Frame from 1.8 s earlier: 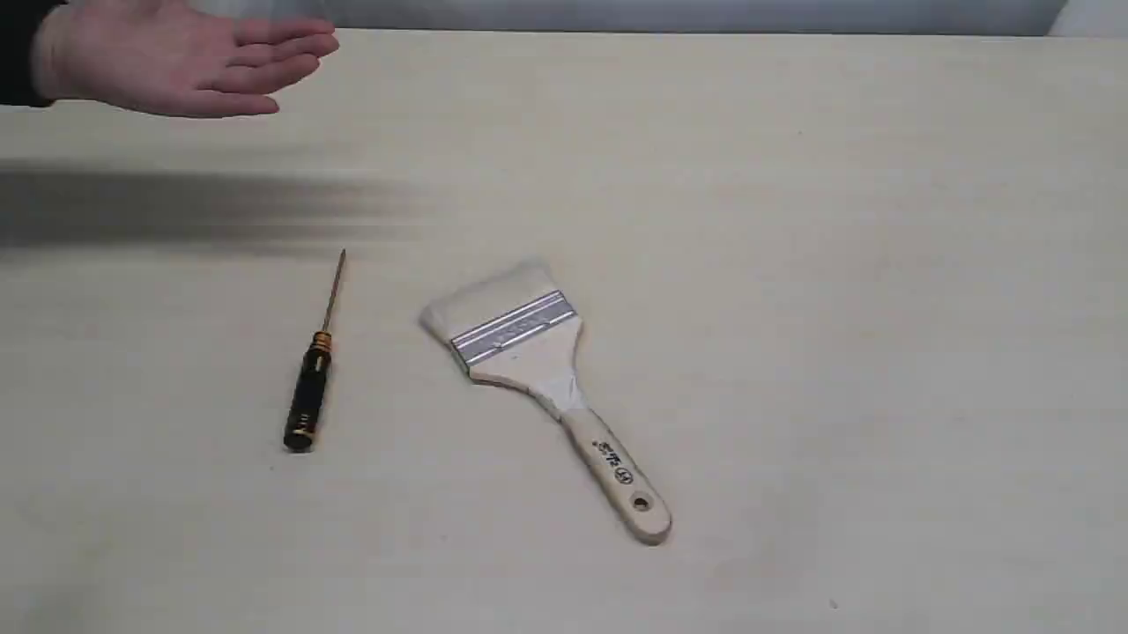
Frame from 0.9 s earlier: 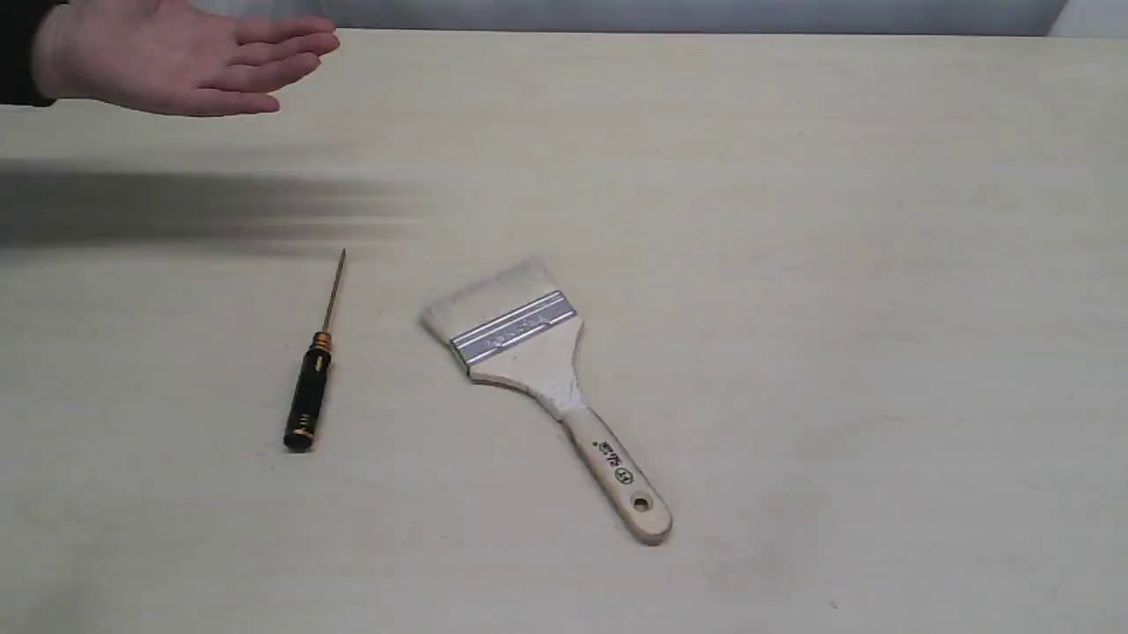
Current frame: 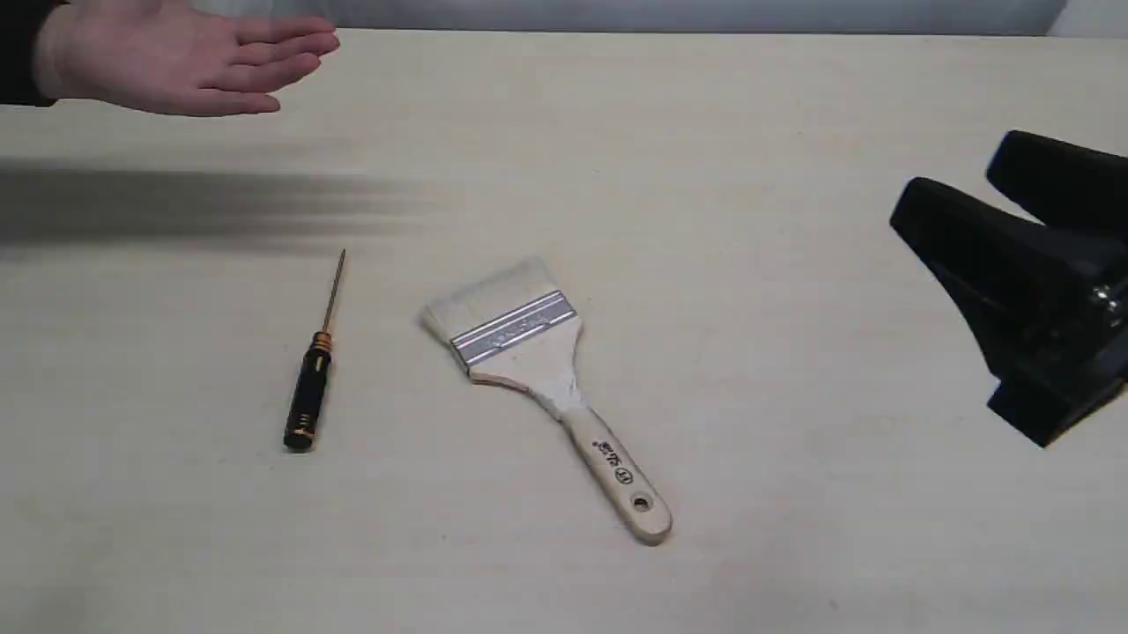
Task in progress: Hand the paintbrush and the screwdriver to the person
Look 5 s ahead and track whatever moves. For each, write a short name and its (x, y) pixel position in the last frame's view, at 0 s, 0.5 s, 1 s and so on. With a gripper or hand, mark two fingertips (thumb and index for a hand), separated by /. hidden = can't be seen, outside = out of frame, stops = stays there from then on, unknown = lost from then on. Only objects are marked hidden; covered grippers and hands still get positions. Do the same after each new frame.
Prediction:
black robot gripper: (901, 204)/(998, 157) (766, 239)/(855, 188) (632, 273)/(713, 218) (553, 319)/(620, 272) (546, 329)/(603, 293) (560, 357)/(606, 327) (567, 393)/(604, 365) (564, 394)/(601, 366) (551, 410)/(583, 386) (547, 410)/(574, 391) (535, 411)/(563, 394)
person's hand: (190, 0)/(335, 25) (190, 0)/(335, 22) (190, 0)/(335, 19) (190, 0)/(336, 18) (190, 0)/(336, 20) (194, 0)/(337, 23) (201, 0)/(338, 35) (211, 0)/(337, 60) (216, 0)/(335, 63) (228, 0)/(335, 73) (237, 0)/(337, 82)

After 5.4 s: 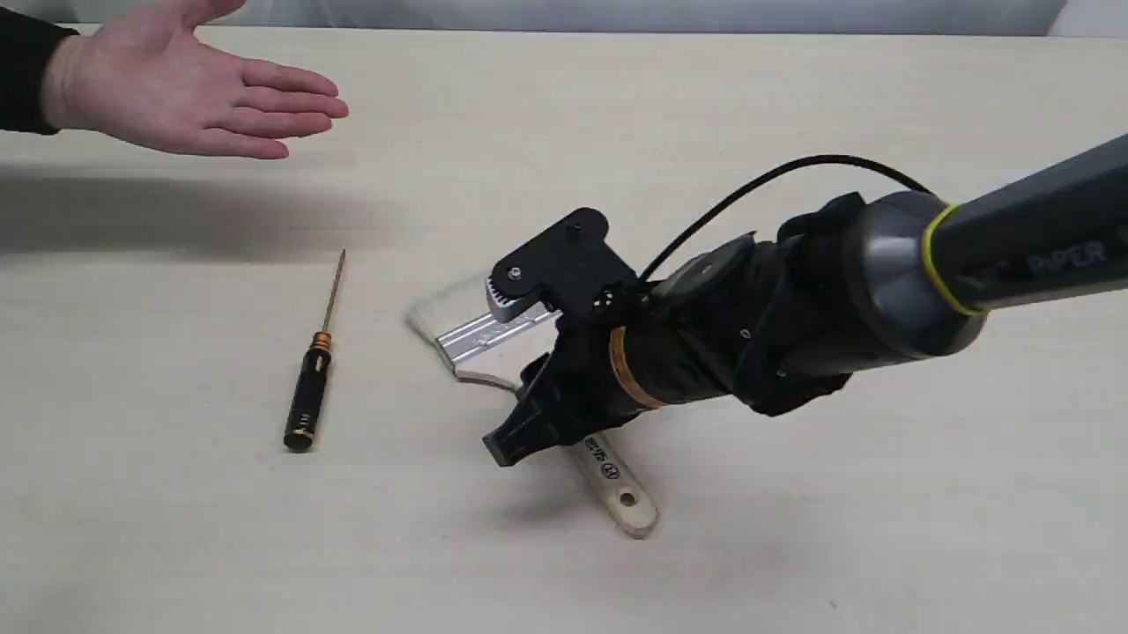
wide paintbrush with wooden handle: (529, 387) (527, 365) (486, 324) (412, 244) (310, 173) (244, 176) (199, 168) hidden hidden hidden hidden
black robot gripper: (538, 409)/(564, 391) (530, 380)/(553, 361) (487, 344)/(511, 321) (419, 268)/(445, 243) (328, 199)/(355, 173) (266, 205)/(295, 174) (271, 183)/(306, 149) (357, 193)/(398, 159) (404, 255)/(448, 212) (431, 292)/(477, 245) (429, 292)/(477, 245)
person's hand: (242, 0)/(337, 88) (245, 4)/(335, 97) (247, 9)/(336, 110) (252, 45)/(341, 141) (278, 88)/(339, 168) (298, 65)/(333, 156) (245, 37)/(291, 159) (25, 155)/(0, 238) outside outside outside

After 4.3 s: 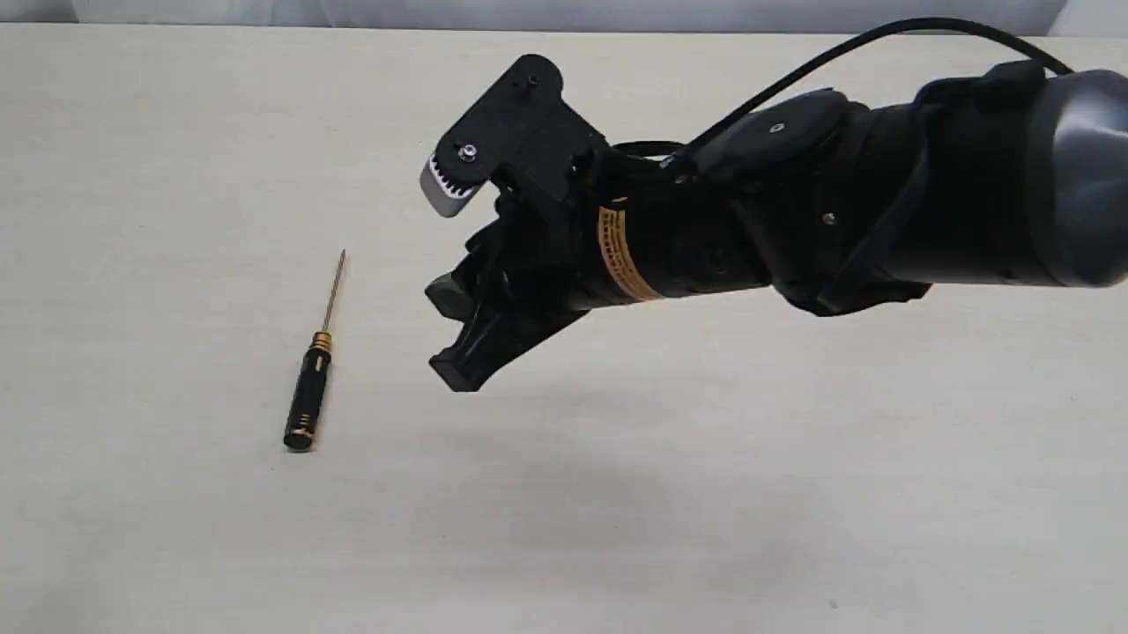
black robot gripper: (432, 292)/(478, 245) (430, 292)/(477, 245) (427, 292)/(476, 245) (416, 280)/(467, 231) (427, 252)/(482, 212) (360, 244)/(420, 232) (338, 328)/(406, 291) (275, 370)/(367, 316) (275, 398)/(345, 363) (262, 405)/(334, 370) (278, 402)/(335, 378)
person's hand: outside outside (250, 9)/(335, 107) (220, 0)/(324, 67) (235, 0)/(328, 72) (247, 1)/(327, 81) (251, 9)/(329, 90) (253, 15)/(330, 101) (257, 25)/(329, 113) stops

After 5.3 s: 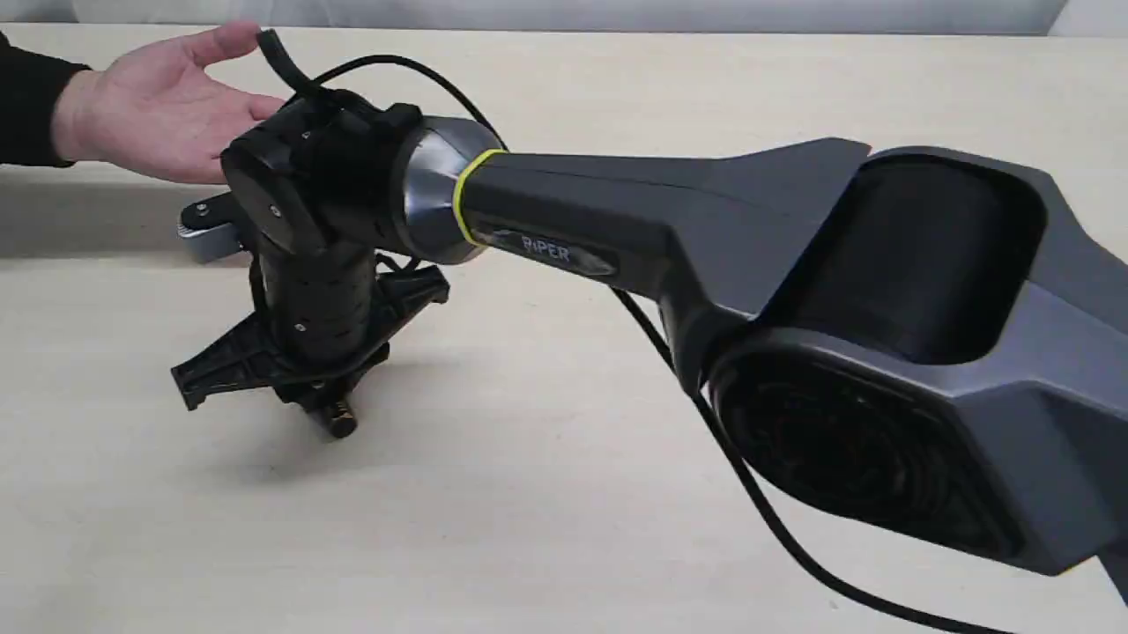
black and gold screwdriver: (294, 356) (280, 351) (210, 289) (146, 174) (182, 140) (164, 151) hidden hidden hidden hidden hidden
black robot gripper: (308, 403)/(340, 389) (300, 403)/(331, 383) (234, 346)/(268, 322) (171, 234)/(207, 214) (199, 203)/(240, 181) (169, 220)/(229, 190) (223, 117)/(274, 86) (266, 35)/(310, 2) outside outside outside
person's hand: (263, 32)/(331, 116) (263, 29)/(332, 116) (265, 36)/(338, 125) (267, 44)/(346, 134) (265, 45)/(346, 136) (268, 62)/(347, 155) outside outside outside outside outside

